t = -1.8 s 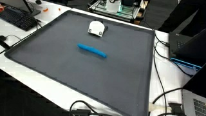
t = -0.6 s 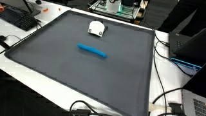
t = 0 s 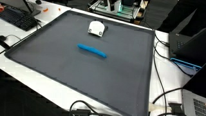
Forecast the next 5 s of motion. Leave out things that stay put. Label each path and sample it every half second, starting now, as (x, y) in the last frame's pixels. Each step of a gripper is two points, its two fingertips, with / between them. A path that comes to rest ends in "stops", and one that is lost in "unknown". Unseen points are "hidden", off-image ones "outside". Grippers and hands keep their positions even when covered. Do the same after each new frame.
gripper: (106, 7)/(112, 11) (105, 14)/(105, 19) (102, 19)/(102, 25) (101, 21)/(100, 27) (99, 21)/(98, 27) (100, 21)/(99, 27) (99, 21)/(99, 27) (99, 22)/(98, 29) (97, 26)/(97, 30) (96, 29)/(96, 29) (95, 29)/(95, 29)

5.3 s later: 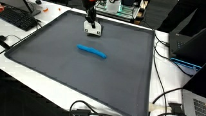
white dough cutter: (93, 28) (92, 19) (99, 19) (105, 21) (105, 28) (106, 29) (108, 37) (103, 45) (100, 50) (98, 53) (98, 54)
gripper: (94, 28)/(94, 28) (94, 19)/(94, 19) (103, 14)/(103, 14) (107, 20)/(107, 20) (106, 25)/(107, 25) (107, 26)/(108, 26) (110, 34)/(111, 34) (104, 42)/(104, 42) (101, 46)/(101, 46) (100, 49)/(100, 49) (100, 50)/(100, 50)

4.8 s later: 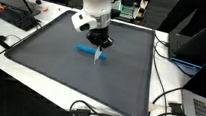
white dough cutter: (98, 54) (98, 55) (98, 54) (100, 52) (102, 50) (105, 48) (103, 45) (97, 43) (96, 45) (96, 47) (95, 49)
gripper: (100, 50)/(100, 50) (100, 51)/(101, 51) (100, 50)/(100, 50) (102, 48)/(102, 48) (103, 46)/(104, 46) (107, 44)/(107, 44) (104, 41)/(105, 41) (99, 39)/(99, 39) (98, 41)/(98, 41) (97, 44)/(97, 44) (96, 45)/(97, 46)

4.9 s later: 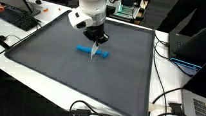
white dough cutter: (95, 49) (95, 50) (95, 50) (96, 50) (97, 48) (98, 46) (95, 44) (91, 43) (90, 45) (89, 47) (89, 49)
gripper: (96, 45)/(97, 45) (96, 47)/(97, 47) (97, 47)/(97, 47) (98, 46)/(99, 46) (99, 45)/(99, 45) (99, 42)/(100, 42) (96, 39)/(97, 39) (93, 39)/(93, 39) (91, 41)/(92, 42) (90, 44)/(91, 44) (90, 45)/(91, 45)

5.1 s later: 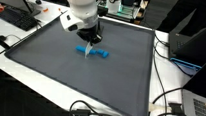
white dough cutter: (89, 49) (89, 50) (90, 49) (91, 48) (92, 46) (89, 43) (85, 43) (83, 45) (83, 46) stops
gripper: (90, 45)/(91, 45) (91, 46)/(91, 46) (91, 45)/(92, 45) (93, 44)/(94, 44) (93, 43)/(94, 43) (90, 39)/(90, 40) (84, 38)/(85, 39) (85, 41)/(85, 41) (84, 43)/(85, 43) stops

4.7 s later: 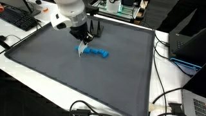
white dough cutter: (83, 48) (84, 47) (86, 45) (88, 42) (90, 33) (92, 27) (93, 27) (95, 26) (94, 27) stops
gripper: (84, 44)/(85, 44) (85, 44)/(86, 44) (87, 42)/(88, 42) (89, 38)/(90, 39) (92, 30)/(92, 31) (94, 25)/(94, 26) (97, 25)/(97, 25) (97, 26)/(97, 26) (96, 27)/(96, 27) stops

